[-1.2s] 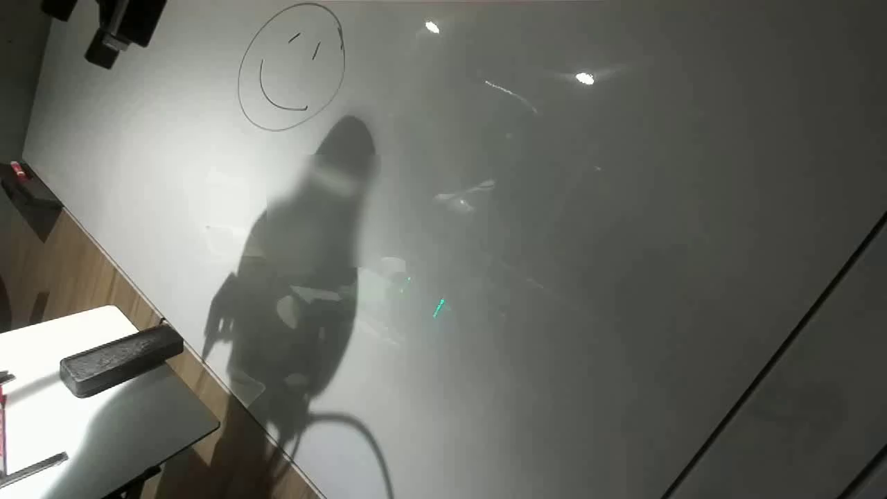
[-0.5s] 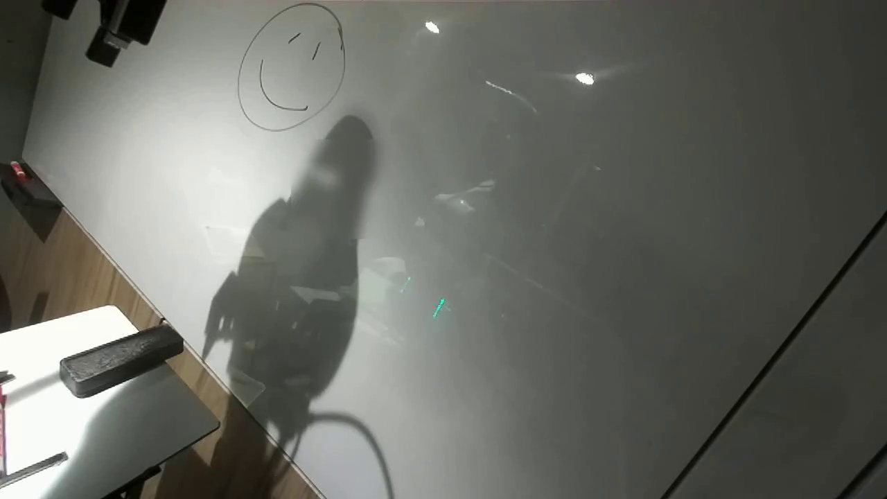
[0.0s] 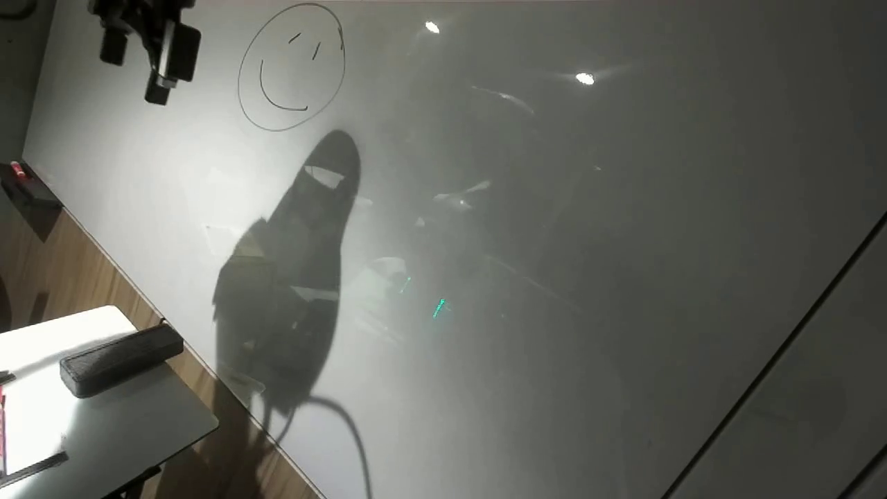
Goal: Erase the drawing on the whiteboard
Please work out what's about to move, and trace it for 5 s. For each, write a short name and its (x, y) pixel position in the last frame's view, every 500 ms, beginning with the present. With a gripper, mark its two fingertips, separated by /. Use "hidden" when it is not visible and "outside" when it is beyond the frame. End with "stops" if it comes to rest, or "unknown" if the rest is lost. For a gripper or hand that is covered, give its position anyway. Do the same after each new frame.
black whiteboard eraser: (122, 360) (122, 360) (122, 360) (122, 360) (122, 360) (122, 360) (122, 360) (123, 368) (153, 324) (202, 246) (245, 170)
gripper: (155, 103)/(114, 67) (204, 186)/(161, 160) (168, 263)/(130, 233) (162, 322)/(129, 289) (175, 332)/(139, 302) (167, 346)/(129, 317) (162, 362)/(123, 333) (148, 372)/(123, 354) (161, 354)/(139, 338) (223, 243)/(202, 231) (261, 171)/(241, 161)

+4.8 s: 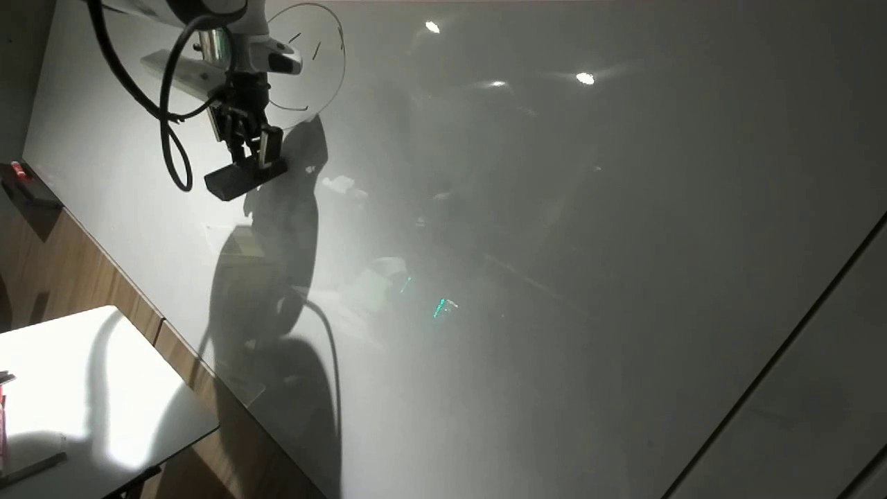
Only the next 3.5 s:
black whiteboard eraser: (245, 176) (244, 160) (248, 132) (264, 110) (293, 96) (318, 84) (310, 99) (290, 132)
gripper: (261, 180)/(241, 169) (260, 163)/(240, 153) (264, 133)/(244, 124) (282, 110)/(262, 102) (327, 81)/(309, 72) (329, 82)/(311, 72) (321, 99)/(303, 90) (298, 133)/(281, 123)

